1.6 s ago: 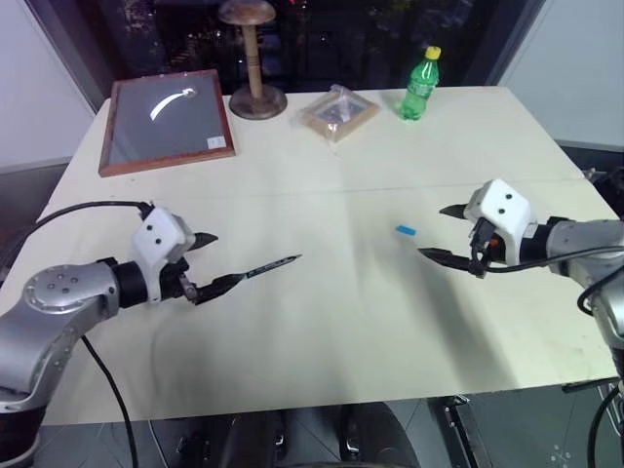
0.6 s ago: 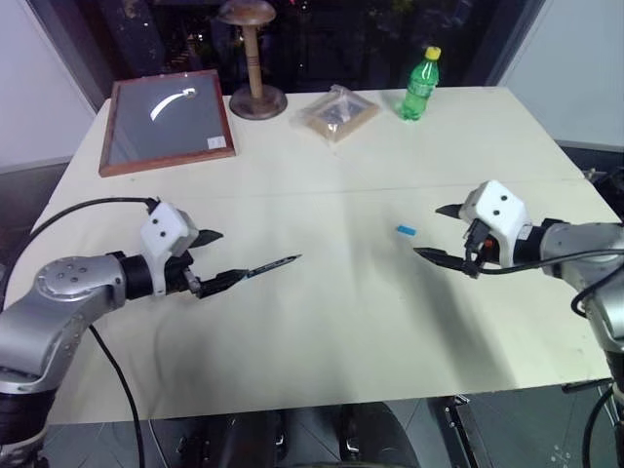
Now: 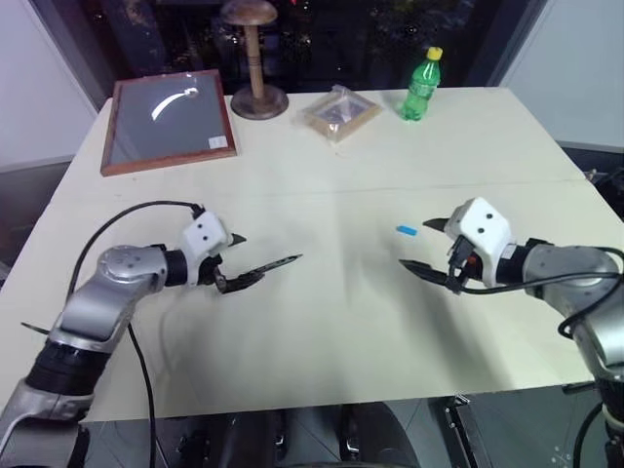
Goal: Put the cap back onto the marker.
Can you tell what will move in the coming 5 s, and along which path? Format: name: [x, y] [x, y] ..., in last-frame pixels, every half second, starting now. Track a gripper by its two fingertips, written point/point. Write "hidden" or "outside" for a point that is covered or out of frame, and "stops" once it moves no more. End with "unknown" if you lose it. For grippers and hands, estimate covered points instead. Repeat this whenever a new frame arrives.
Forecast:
black marker: [267, 267] [267, 267] [268, 267] [272, 268] [264, 249] [258, 247] [253, 248] [251, 248] [250, 249] [257, 248] [272, 245]
blue marker cap: [406, 230] [406, 230] [406, 230] [406, 230] [406, 230] [406, 230] [404, 230] [402, 229] [401, 230] [390, 231] [367, 232]
left gripper: [247, 240]/[265, 274] [251, 248]/[266, 280] [256, 257]/[267, 284] [263, 267]/[266, 276] [256, 251]/[259, 256] [251, 249]/[254, 255] [245, 251]/[249, 257] [243, 251]/[247, 256] [243, 251]/[247, 257] [248, 249]/[252, 255] [262, 244]/[264, 251]
right gripper: [422, 223]/[399, 259] [420, 227]/[396, 263] [419, 229]/[393, 265] [422, 227]/[395, 264] [419, 212]/[396, 243] [415, 212]/[395, 239] [415, 217]/[395, 242] [411, 219]/[391, 242] [404, 226]/[394, 237] [390, 228]/[386, 234] [367, 227]/[363, 235]

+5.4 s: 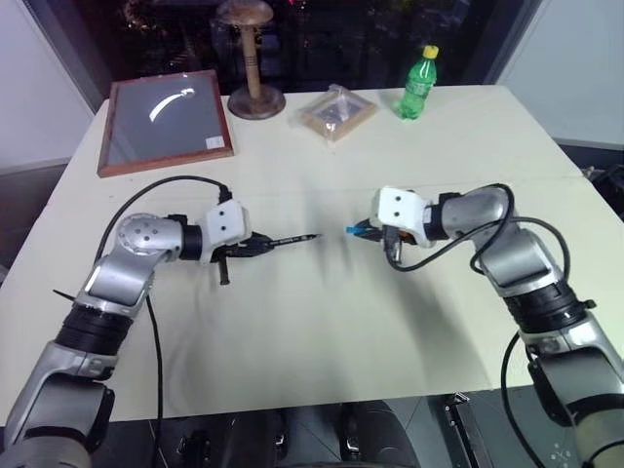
black marker: [282, 242] [287, 239] [292, 238] [293, 242] stops
blue marker cap: [357, 230] [342, 230] [340, 232] [337, 238] [337, 242] [336, 242] stops
left gripper: [273, 240]/[275, 247] [278, 237]/[279, 245] [281, 236]/[282, 244] [283, 239]/[284, 247] stops
right gripper: [356, 225]/[353, 234] [341, 225]/[339, 234] [340, 227]/[337, 236] [337, 232]/[334, 243] [337, 235]/[333, 246] [336, 235]/[332, 246] stops

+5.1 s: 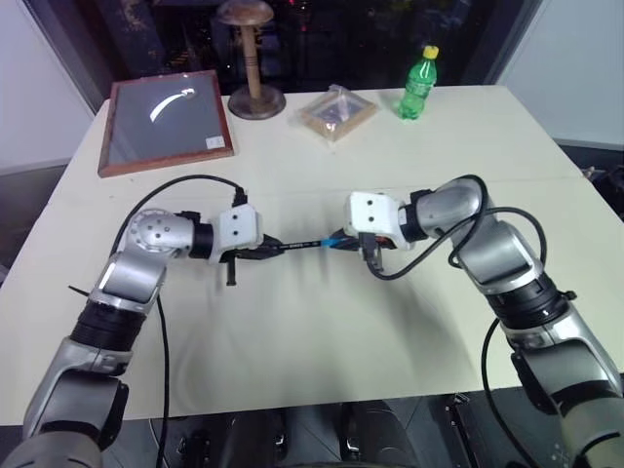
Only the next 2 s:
black marker: [293, 246] [289, 252] [255, 247] [215, 278] [209, 286]
blue marker cap: [331, 242] [327, 243] [283, 228] [230, 251] [223, 256]
left gripper: [283, 244]/[284, 252] [280, 251]/[281, 259] [244, 253]/[248, 260] [205, 289]/[218, 294] [181, 285]/[231, 298]
right gripper: [331, 235]/[330, 247] [320, 226]/[325, 275] [331, 220]/[329, 266] [345, 238]/[336, 281] [352, 237]/[341, 280]

